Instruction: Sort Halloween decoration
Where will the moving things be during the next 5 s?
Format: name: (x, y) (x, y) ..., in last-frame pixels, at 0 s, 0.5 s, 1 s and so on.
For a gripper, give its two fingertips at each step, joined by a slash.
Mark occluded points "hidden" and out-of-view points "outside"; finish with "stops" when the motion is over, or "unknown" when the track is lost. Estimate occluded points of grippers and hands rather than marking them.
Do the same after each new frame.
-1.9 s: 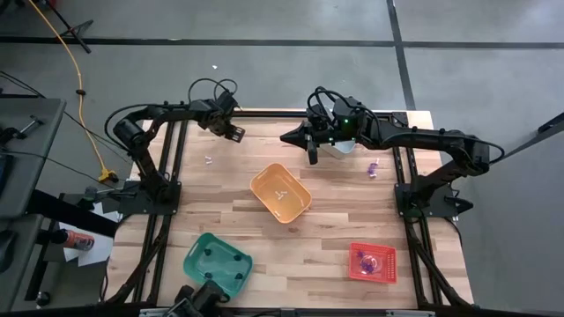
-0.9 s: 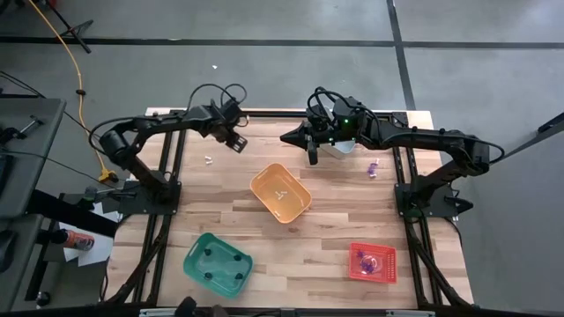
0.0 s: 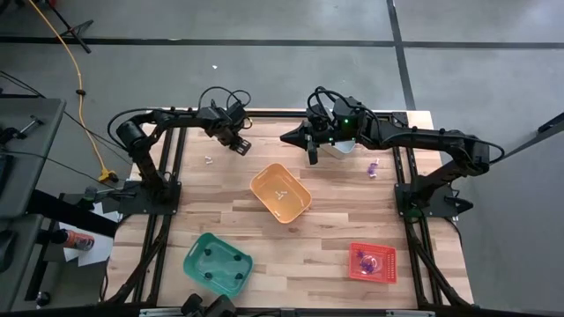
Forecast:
purple toy spider: hidden hidden (260, 134) (268, 134) (274, 134) (277, 134) (283, 134) (310, 154) (336, 209) hidden hidden
robot's left gripper: (232, 145)/(235, 147) (235, 138)/(235, 138) (253, 127)/(253, 127) (266, 132)/(266, 132) (277, 135)/(277, 135) (277, 132)/(277, 132) (273, 122)/(273, 123) (242, 121)/(243, 125) (242, 127)/(243, 130) (241, 122)/(241, 126) (241, 122)/(241, 126)
robot's right gripper: (281, 138)/(281, 138) (281, 138)/(281, 138) (280, 138)/(280, 138) (278, 143)/(277, 132) (278, 144)/(278, 130) (278, 135)/(278, 132) (280, 131)/(280, 131) (310, 149)/(310, 149) (346, 225)/(346, 225) (370, 271)/(370, 271) (366, 263)/(367, 263)

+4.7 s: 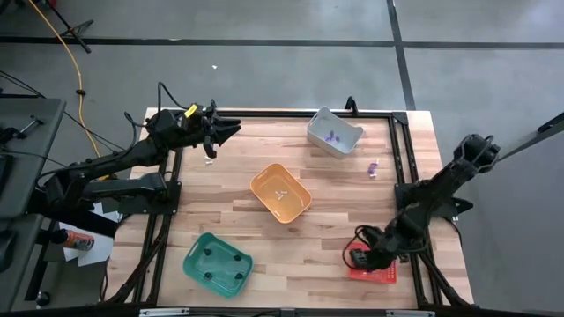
robot's left gripper: (241, 122)/(241, 126) (241, 122)/(241, 126) (241, 122)/(241, 127) (241, 123)/(242, 127) (243, 127)/(243, 131) (262, 128)/(262, 134) (267, 128)/(268, 135) (215, 153)/(219, 158) (211, 163)/(214, 168) (209, 159)/(212, 163) (207, 162)/(209, 166)
robot's right gripper: (368, 270)/(368, 270) (368, 261)/(369, 261) (365, 262)/(378, 260) (350, 238)/(360, 236) (353, 162)/(362, 156) (298, 139)/(301, 128) (286, 141)/(288, 128) (288, 135)/(291, 123) stops

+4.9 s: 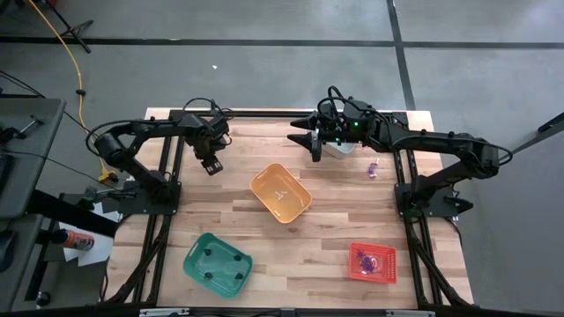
robot's left gripper: (206, 161)/(209, 165) (207, 163)/(209, 167) (209, 166)/(209, 167) (213, 159)/(213, 159) (253, 137)/(253, 137) (267, 142)/(267, 142) (281, 162)/(281, 163) (282, 189)/(282, 189) (280, 189)/(280, 190) (276, 180)/(274, 188) (266, 132)/(267, 141)
robot's right gripper: (288, 135)/(291, 124) (288, 135)/(291, 124) (288, 135)/(291, 125) (288, 135)/(292, 125) (306, 125)/(309, 114) (308, 126)/(311, 114) (308, 124)/(311, 113) stops

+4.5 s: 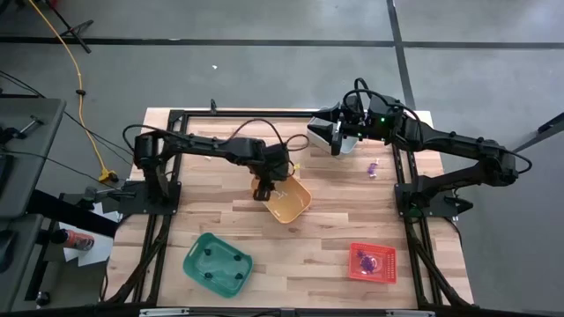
robot's left gripper: (276, 180)/(274, 188) (266, 132)/(267, 141) (241, 125)/(241, 133) stops
robot's right gripper: (309, 125)/(313, 115) (309, 122)/(315, 112) (309, 121)/(314, 110) (309, 121)/(314, 110) (311, 129)/(317, 119) (353, 176)/(365, 174) (368, 173)/(380, 173) (368, 177)/(380, 175) stops

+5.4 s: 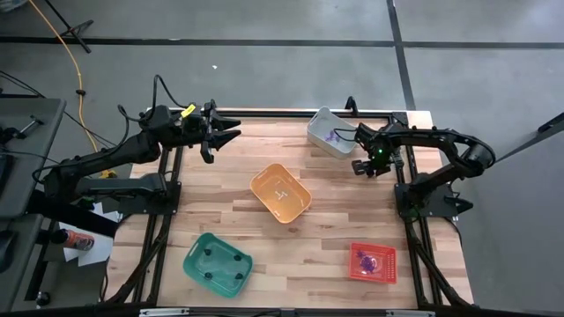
small white toy bone: (373, 175) hidden hidden hidden (299, 155) (289, 139) (284, 156) hidden hidden hidden hidden
robot's left gripper: (241, 123)/(241, 131) (241, 123)/(241, 131) (241, 123)/(241, 131) (241, 123)/(241, 131) (241, 122)/(241, 130) (255, 135)/(253, 143) stops
robot's right gripper: (370, 177)/(375, 176) (370, 177)/(375, 176) (369, 174)/(374, 173) (356, 159)/(360, 159) (300, 157)/(301, 154) (289, 141)/(290, 136) (288, 146)/(289, 141) (286, 197)/(285, 191) (288, 200)/(286, 195) (290, 198)/(286, 186) (322, 189)/(321, 179)

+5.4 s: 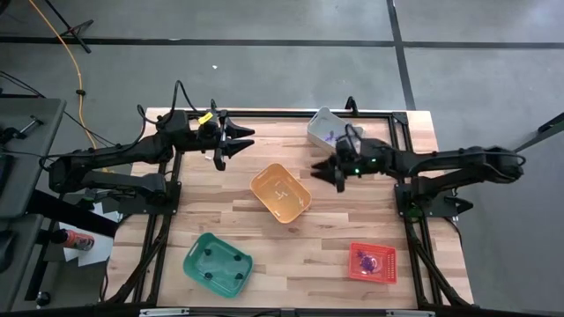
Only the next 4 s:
small white toy bone: (208, 158) (208, 158) (208, 158) (208, 158) (208, 158) hidden hidden hidden (197, 166)
robot's left gripper: (255, 133)/(254, 141) (256, 136)/(256, 144) (259, 140)/(259, 148) (259, 138)/(259, 146) (213, 138)/(220, 141) (200, 156)/(208, 158) (201, 151)/(209, 153) (205, 156)/(212, 158) (202, 156)/(210, 158)
robot's right gripper: (311, 175)/(312, 168) (289, 150)/(290, 140) (287, 150)/(288, 140) (287, 150)/(288, 140) (288, 154)/(289, 144) stops

